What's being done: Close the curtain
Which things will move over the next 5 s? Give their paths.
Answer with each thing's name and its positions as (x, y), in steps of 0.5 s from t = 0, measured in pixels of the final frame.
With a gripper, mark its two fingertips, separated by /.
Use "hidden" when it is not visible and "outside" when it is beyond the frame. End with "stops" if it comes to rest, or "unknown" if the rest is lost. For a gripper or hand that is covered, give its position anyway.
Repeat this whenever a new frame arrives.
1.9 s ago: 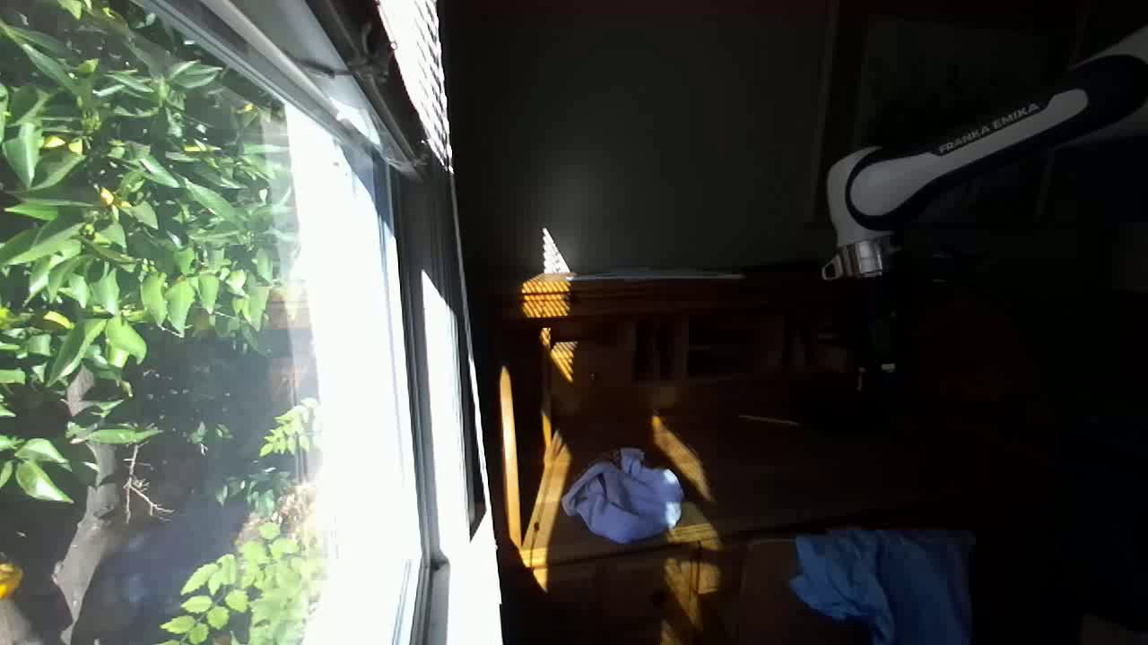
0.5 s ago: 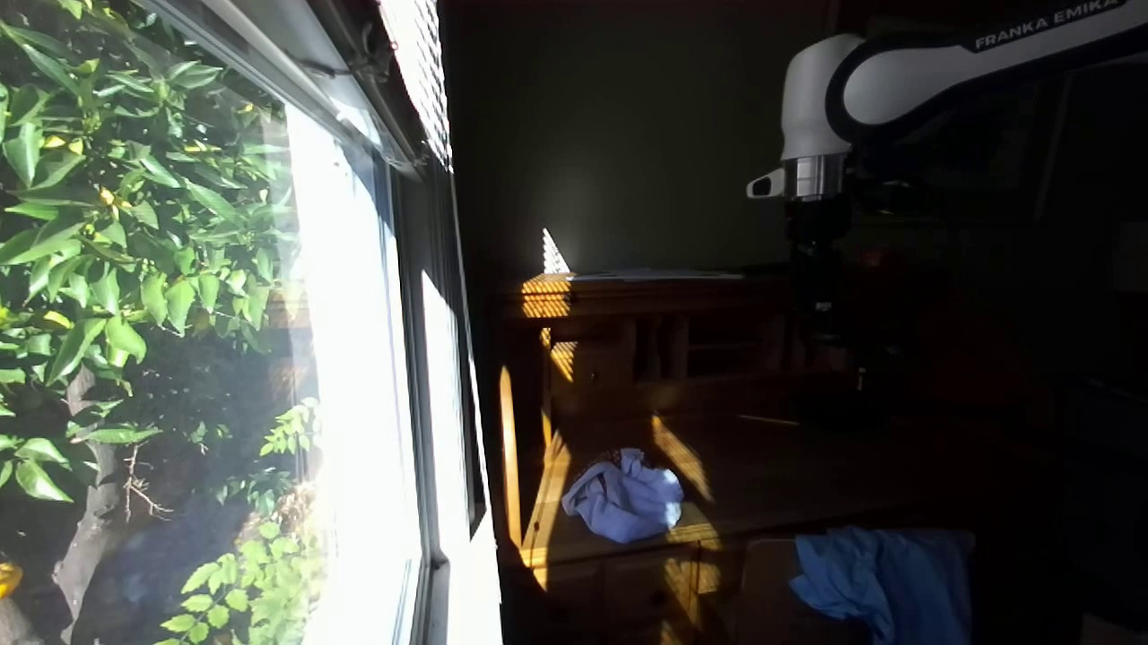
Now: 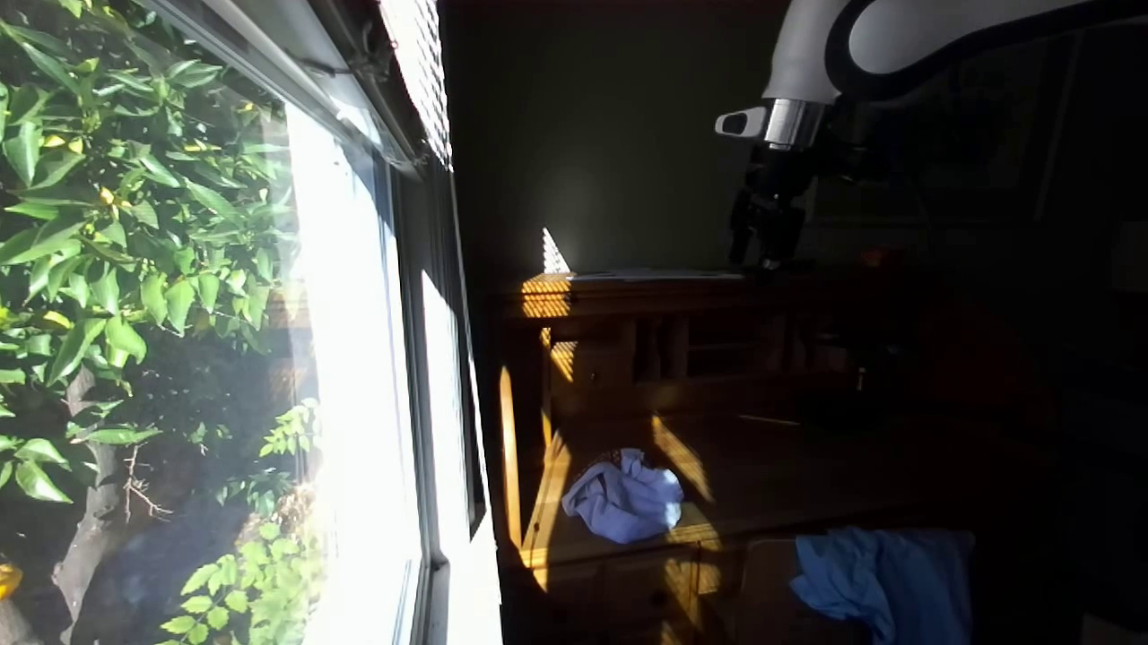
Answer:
black robot gripper: (735, 263)/(766, 274) (682, 226)/(715, 244) (644, 229)/(675, 244) (607, 234)/(636, 247) (558, 299)/(597, 315) (534, 363)/(564, 384) (521, 380)/(543, 401) (508, 393)/(523, 413) (493, 430)/(508, 452) (488, 445)/(502, 473) (482, 439)/(494, 477)

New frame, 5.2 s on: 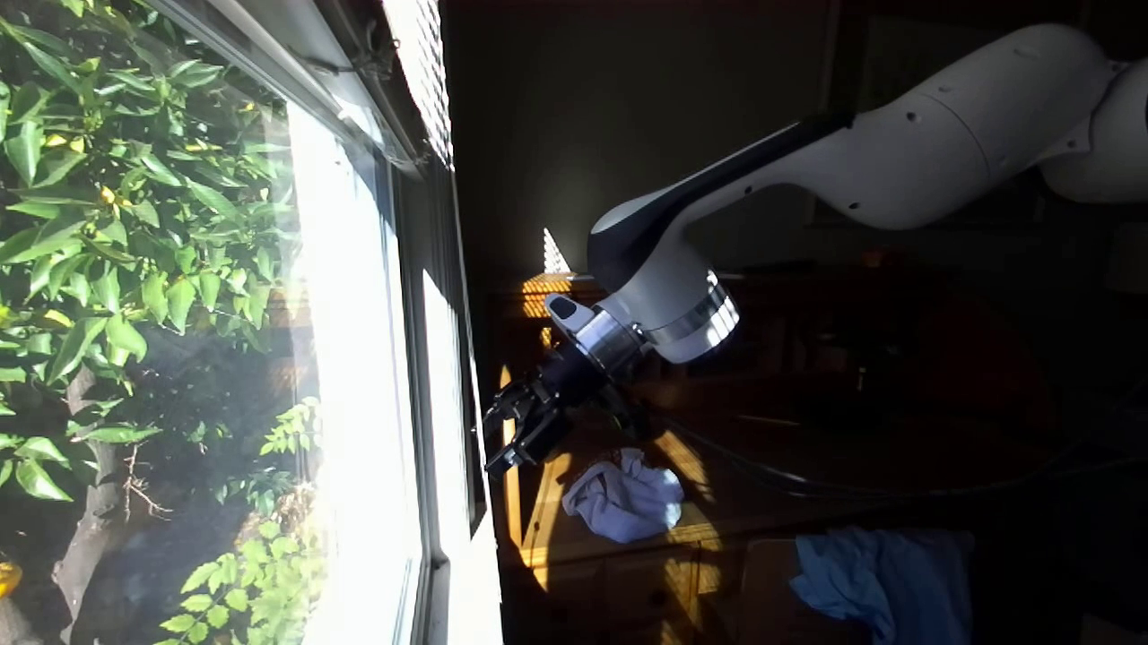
white pull cord: (468, 326) (468, 326) (468, 326) (470, 326) (473, 326) (475, 326) (461, 326) (448, 326) stops
black robot gripper: (479, 430)/(490, 473) (457, 443)/(464, 470) (452, 451)/(455, 460) (438, 457)/(441, 465) (421, 464)/(425, 472) (405, 471)/(410, 480) (417, 516)/(423, 527) (424, 568)/(430, 578) (416, 629)/(423, 631) (406, 638)/(413, 643) (408, 575)/(414, 586)

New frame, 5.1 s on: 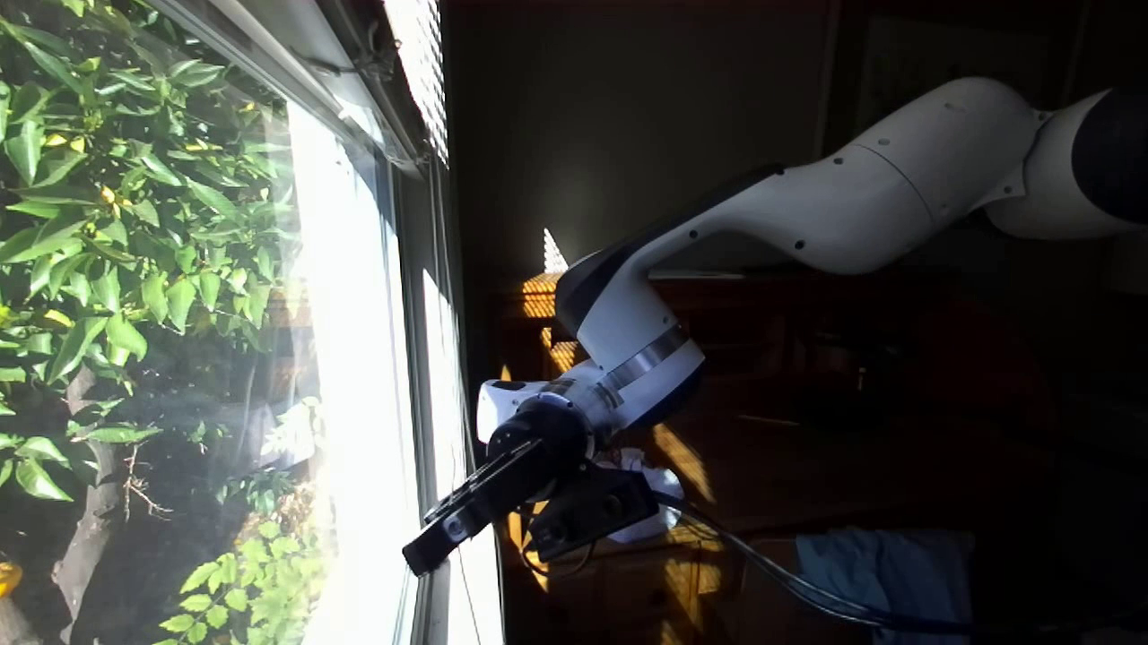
white pull cord: (445, 326) (474, 326) (504, 326) (531, 326) (526, 326) (492, 326) (460, 326) (466, 326) stops
black robot gripper: (409, 557)/(414, 570) (449, 541)/(471, 542) (490, 524)/(528, 515) (528, 505)/(578, 487) (520, 453)/(535, 453) (509, 430)/(515, 442) (511, 428)/(514, 448) (508, 418)/(509, 445) (504, 408)/(500, 439) (493, 416)/(488, 449) (489, 440)/(483, 476)

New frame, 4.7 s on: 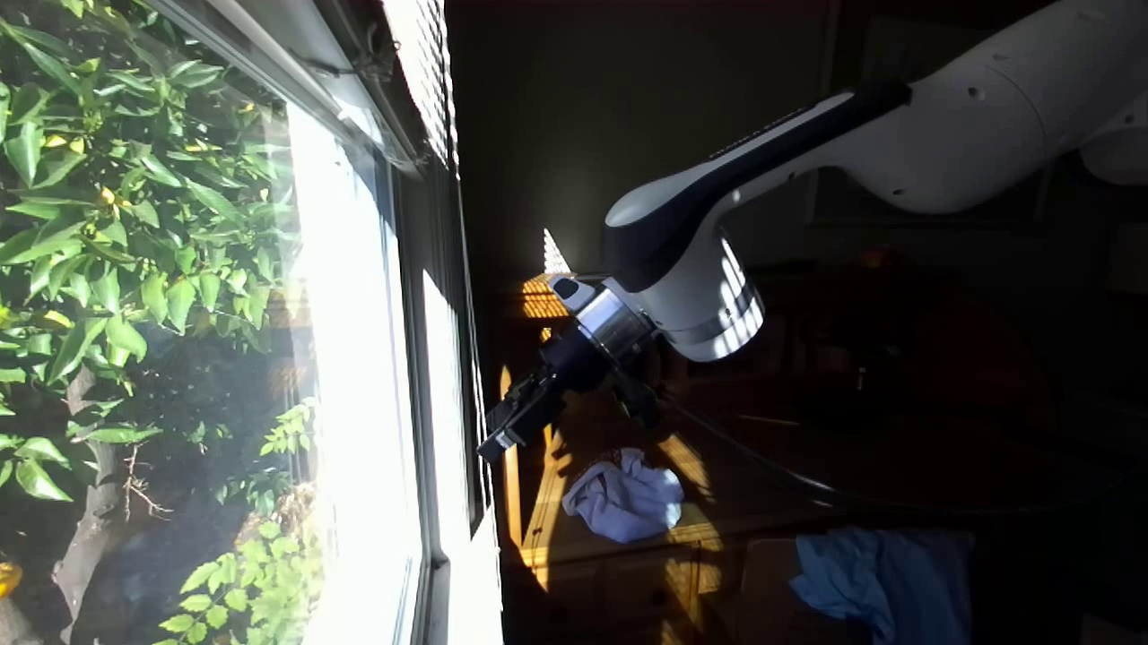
white pull cord: (474, 326) (472, 326) (468, 326) (467, 326) (458, 326) (439, 326) (427, 326) (426, 326) (422, 326) stops
black robot gripper: (490, 425)/(484, 457) (488, 448)/(483, 485) (480, 458)/(474, 484) (471, 467)/(469, 479) (448, 481)/(451, 488) (413, 500)/(419, 509) (395, 538)/(403, 546) (402, 605)/(410, 608) (408, 643)/(417, 643) (409, 643)/(419, 643) (416, 643)/(427, 643)

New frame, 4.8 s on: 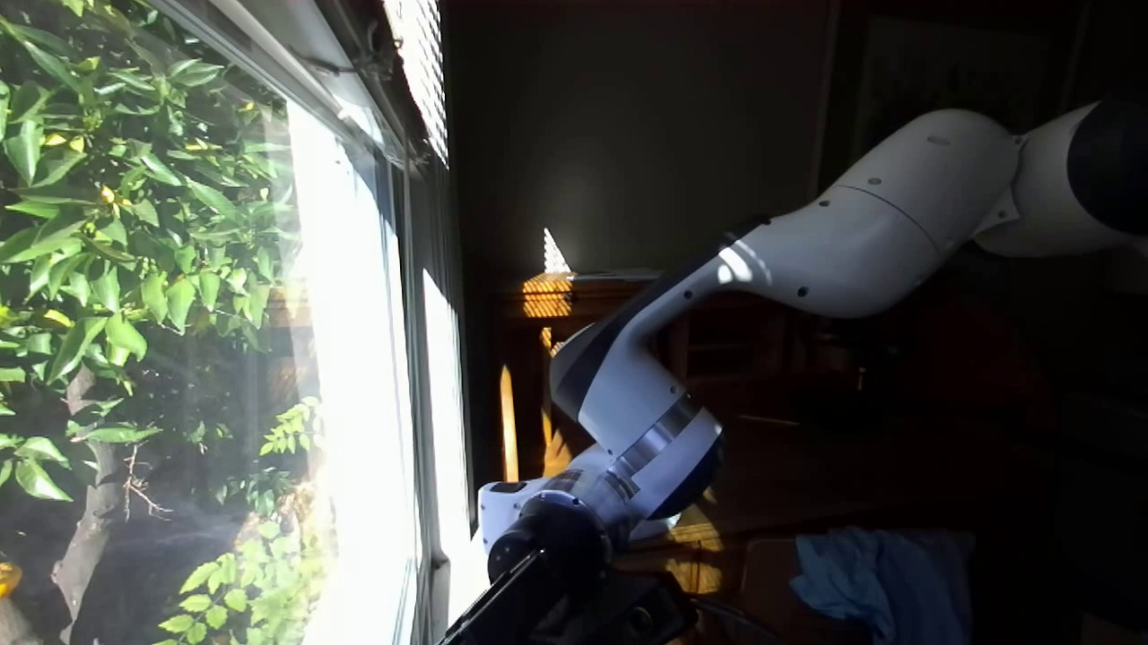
white window blinds: (341, 63) (341, 63) (341, 63) (341, 63) (341, 63) (341, 63) (341, 63) (341, 63) (349, 59) (360, 52) (363, 51)
white pull cord: (409, 326) (427, 326) (441, 326) (448, 326) (456, 326) (466, 326) (470, 326) (459, 326) (456, 327) (460, 329) (474, 330)
black robot gripper: (409, 643)/(420, 643) (427, 643)/(438, 643) (440, 633)/(451, 635) (445, 604)/(456, 612) (450, 575)/(461, 588) (466, 617)/(479, 629) (472, 631)/(484, 643) (456, 639)/(467, 643) (458, 643)/(469, 643) (472, 643)/(485, 643) (495, 643)/(508, 643)

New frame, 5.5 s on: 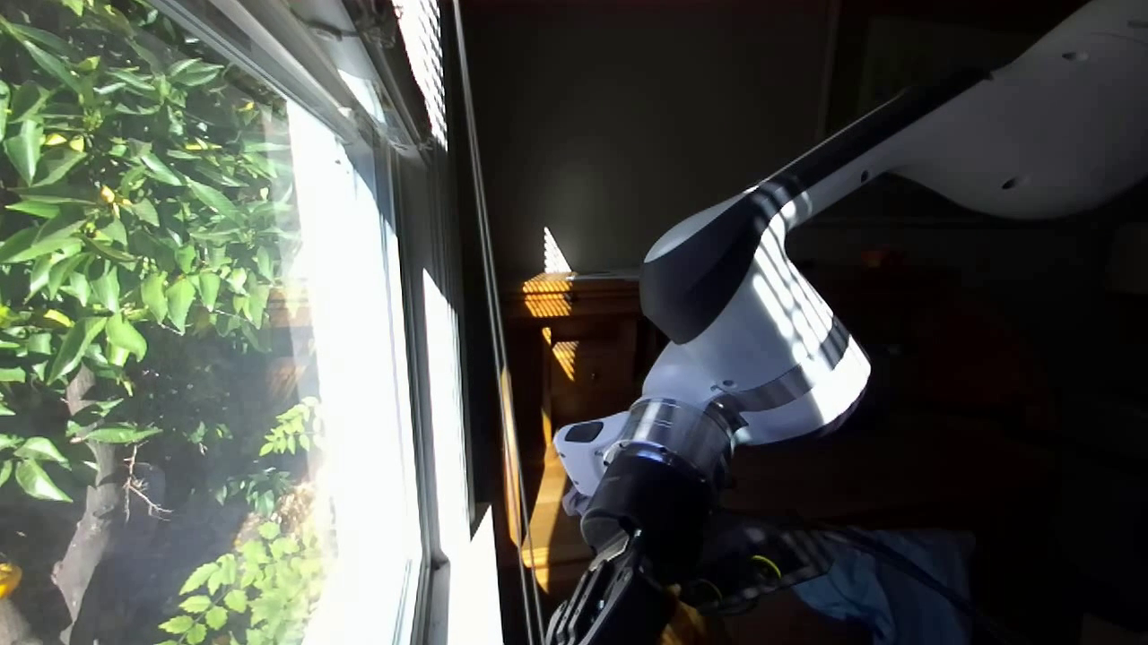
white window blinds: (361, 52) (317, 77) (210, 181) (207, 289) (211, 308) (216, 315) (219, 318) stops
white pull cord: (495, 330) (527, 326) (554, 326) (581, 323) (582, 322) (562, 322) (536, 322) (520, 322) stops
black robot gripper: (524, 643)/(538, 643) (544, 643)/(558, 643) (551, 532)/(565, 546) (559, 411)/(570, 425) (550, 322)/(569, 337) (527, 240)/(566, 264) (499, 151)/(552, 194) (477, 66)/(536, 122) (481, 0)/(527, 48) (486, 0)/(532, 9) (502, 0)/(547, 16)

